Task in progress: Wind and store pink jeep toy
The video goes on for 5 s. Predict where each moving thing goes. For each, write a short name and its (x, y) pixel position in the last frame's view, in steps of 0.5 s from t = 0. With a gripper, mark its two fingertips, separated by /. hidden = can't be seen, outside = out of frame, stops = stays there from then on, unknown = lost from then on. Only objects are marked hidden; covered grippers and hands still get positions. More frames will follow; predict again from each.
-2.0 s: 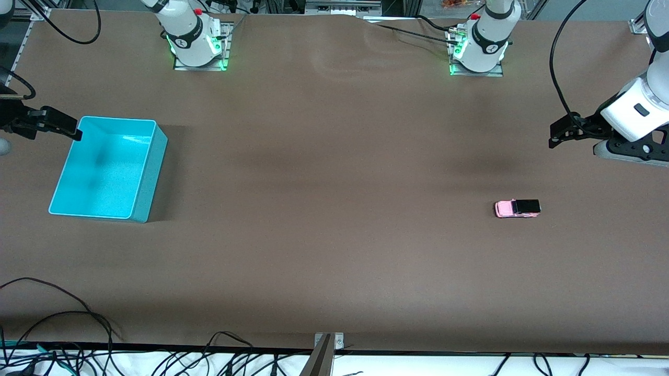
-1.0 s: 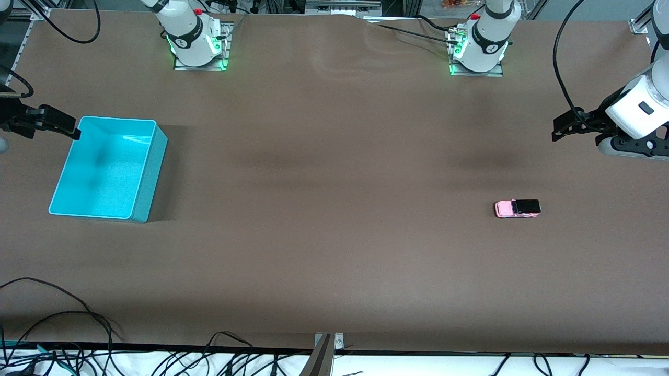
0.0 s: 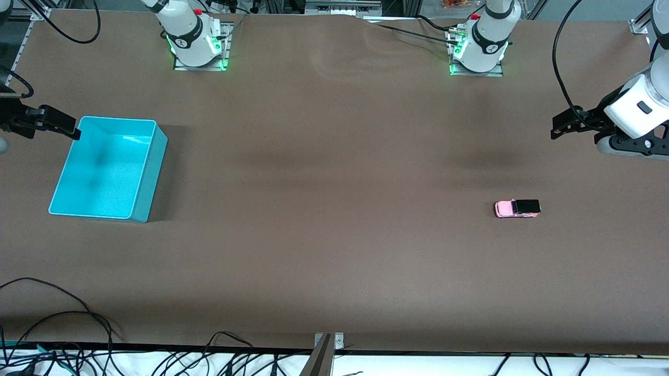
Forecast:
robot's left gripper: (554, 135)/(593, 139) (556, 135)/(596, 139) (556, 135)/(595, 140) (569, 148)/(603, 168) (566, 162)/(592, 188) (546, 180)/(563, 208) (528, 185)/(537, 212) (523, 194)/(527, 221) (520, 199)/(522, 220) stops

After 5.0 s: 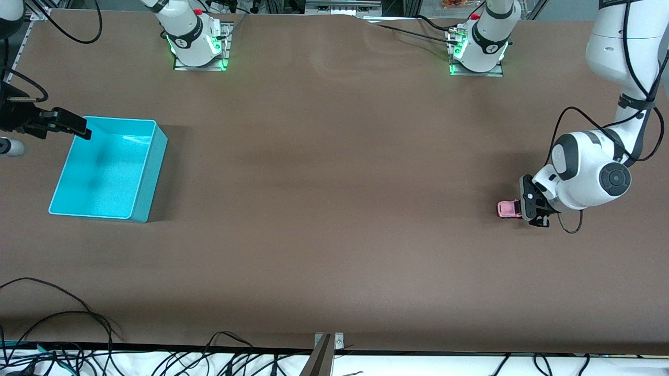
pink toy jeep: (521, 209) (531, 209) (542, 208) (554, 207) (566, 205) (578, 203) (583, 202) (587, 201) (581, 200) (559, 200) (537, 200)
robot's left gripper: (522, 202)/(523, 216) (533, 202)/(534, 216) (542, 201)/(544, 215) (555, 200)/(557, 214) (570, 198)/(572, 212) (581, 196)/(583, 210) (587, 195)/(589, 208) (589, 194)/(591, 208) (591, 194)/(593, 208) (592, 185)/(595, 211) (604, 182)/(610, 210)

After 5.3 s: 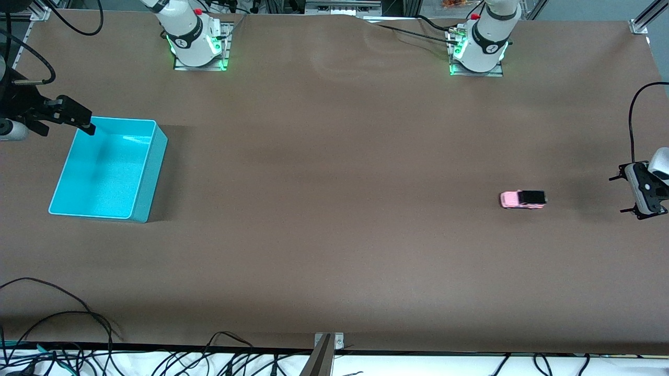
pink toy jeep: (524, 200) (447, 198) (361, 195) (265, 192) (196, 188) (176, 187) stops
robot's left gripper: (611, 181)/(621, 210) (611, 181)/(627, 212) (593, 171)/(615, 201) (573, 153)/(601, 180) (556, 143)/(587, 166) (561, 152)/(595, 174) (566, 160)/(607, 167) (556, 139)/(596, 143) (547, 139)/(587, 143) (555, 141)/(595, 144) (563, 127)/(606, 130)
robot's right gripper: (49, 132)/(91, 131) (49, 132)/(91, 131) (49, 132)/(91, 131) (49, 131)/(91, 130) (56, 131)/(97, 130) (56, 131)/(97, 130) (73, 137)/(112, 136) (108, 158)/(143, 158) (144, 172)/(174, 172) (162, 176)/(188, 185) (173, 170)/(191, 188)

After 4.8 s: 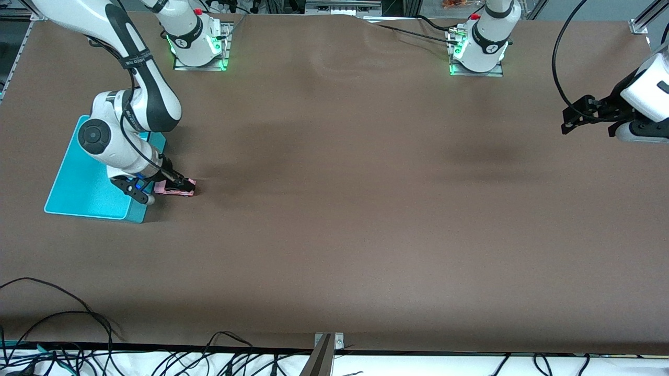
pink toy jeep: (176, 187) (176, 187) (176, 187) (176, 188) (175, 189) (165, 183) (150, 174) (108, 166) (101, 171) (116, 166) (115, 156)
robot's right gripper: (170, 173)/(191, 187) (176, 169)/(189, 190) (169, 172)/(174, 197) (173, 174)/(176, 199) (177, 181)/(178, 196) (170, 182)/(172, 196) (152, 168)/(163, 179) (102, 161)/(116, 168) (95, 168)/(109, 173) (110, 163)/(124, 167) (106, 153)/(121, 157)

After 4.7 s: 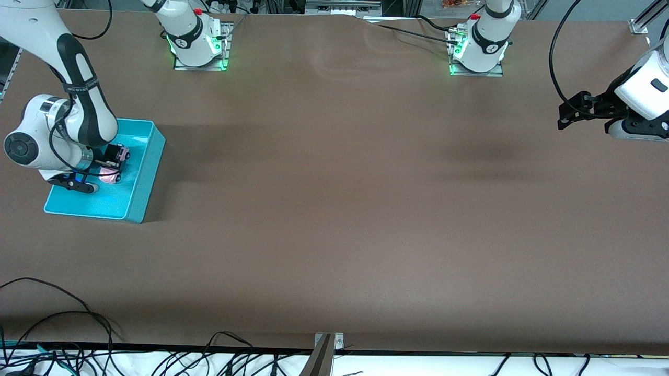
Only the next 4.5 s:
pink toy jeep: (114, 163) (115, 151) stops
robot's right gripper: (108, 160)/(122, 164) (108, 148)/(123, 151) (102, 144)/(128, 149) (86, 135)/(117, 140) (74, 132)/(107, 138) (38, 109)/(72, 119) (53, 123)/(91, 130) (46, 129)/(84, 135) stops

